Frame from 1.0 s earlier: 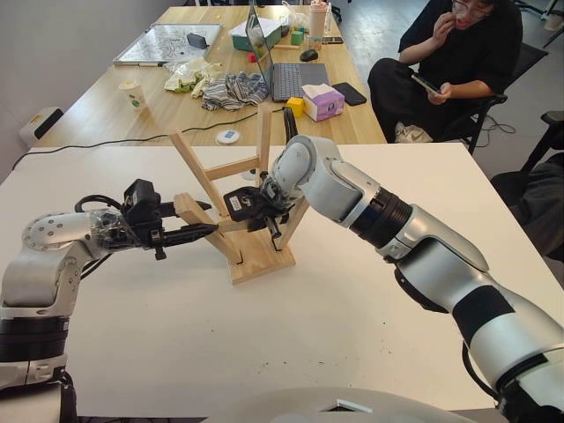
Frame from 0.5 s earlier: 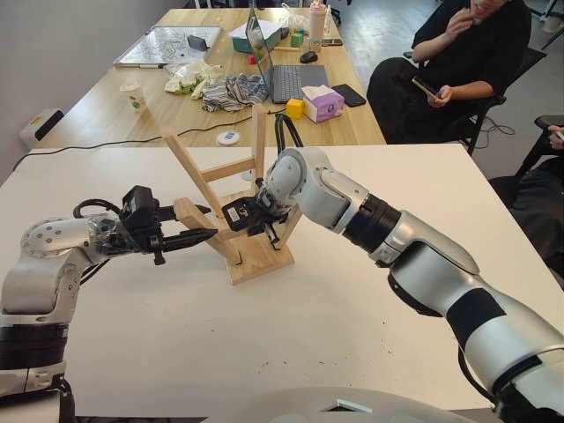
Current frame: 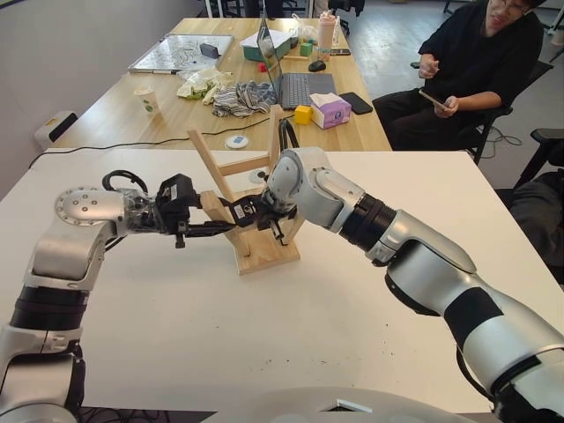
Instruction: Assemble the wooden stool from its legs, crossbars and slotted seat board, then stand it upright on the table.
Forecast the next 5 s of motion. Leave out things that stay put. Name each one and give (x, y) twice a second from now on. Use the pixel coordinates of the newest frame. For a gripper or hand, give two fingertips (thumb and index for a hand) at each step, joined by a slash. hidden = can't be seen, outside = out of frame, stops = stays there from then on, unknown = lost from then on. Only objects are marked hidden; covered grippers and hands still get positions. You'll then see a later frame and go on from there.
wooden stool: (256, 199) (271, 198) (269, 196) (263, 196) (261, 196) (267, 193) (283, 216) (296, 234) (295, 237) (289, 237) (280, 246)
wooden crossbar with black tape: (264, 224) (273, 221) (274, 218) (267, 216) (264, 216) (279, 214) (317, 222) (345, 229) (344, 232) (337, 227) (326, 219)
smartphone: (434, 100) (449, 99) hidden (437, 93) (426, 91) (434, 89) (428, 87) (423, 86) (432, 100) (432, 100) (431, 93)
left gripper: (236, 226)/(230, 204) (244, 225)/(236, 202) (247, 224)/(241, 201) (182, 156)/(175, 133) (132, 119)/(129, 110) (137, 126)/(129, 116) (203, 220)/(187, 194) (258, 282)/(241, 244) (256, 277)/(245, 251) (252, 279)/(242, 260) (241, 279)/(233, 263)
right gripper: (256, 230)/(252, 217) (259, 237)/(254, 215) (273, 86)/(283, 43) (251, 233)/(263, 209) (229, 249)/(248, 238) (239, 245)/(253, 234) (296, 266)/(303, 254) (342, 281)/(343, 269) (356, 285)/(359, 268) (345, 279)/(350, 261) (332, 275)/(337, 260)
hand on the left: (437, 63)/(438, 69) (415, 78)/(407, 86) outside (406, 69)/(397, 81) (412, 84)/(419, 93) (420, 83)/(427, 92) (416, 80)/(423, 90) (412, 78)/(417, 88) (421, 90)/(422, 102) (422, 88)/(422, 101) (420, 84)/(424, 95)
hand on the right: (444, 104)/(434, 105) (456, 102)/(447, 102) outside (447, 93)/(436, 96) (443, 85)/(427, 94) (464, 7)/(466, 0) (453, 11)/(446, 13) (448, 26)/(434, 31) (449, 89)/(437, 93) (447, 97)/(434, 102) (445, 92)/(432, 97)

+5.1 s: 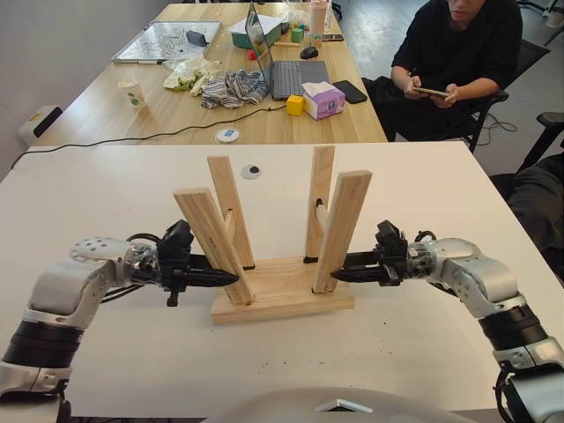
wooden stool: (278, 249) (276, 250) (276, 250) (277, 250) (281, 250) (280, 233) (274, 191) (268, 149) (266, 132) stops
wooden crossbar with black tape: (323, 218) (313, 221) (313, 221) (313, 220) (316, 219) (313, 208) (306, 179) (298, 150) (295, 139) stops
left gripper: (239, 278)/(231, 263) (241, 238)/(234, 238) (192, 274)/(189, 263) (208, 308)/(201, 274) (225, 304)/(219, 272) (230, 269)/(220, 249) (223, 201)/(209, 190) (215, 133)/(198, 131) (210, 118)/(186, 122) (206, 139)/(176, 145) (202, 160)/(165, 168)
right gripper: (330, 275)/(335, 260) (330, 262)/(333, 261) (375, 248)/(378, 237) (368, 296)/(370, 256) (347, 302)/(352, 263) (344, 267)/(353, 241) (355, 206)/(373, 185) (366, 146)/(393, 130) (367, 131)/(395, 122) (362, 148)/(386, 145) (357, 164)/(377, 168)

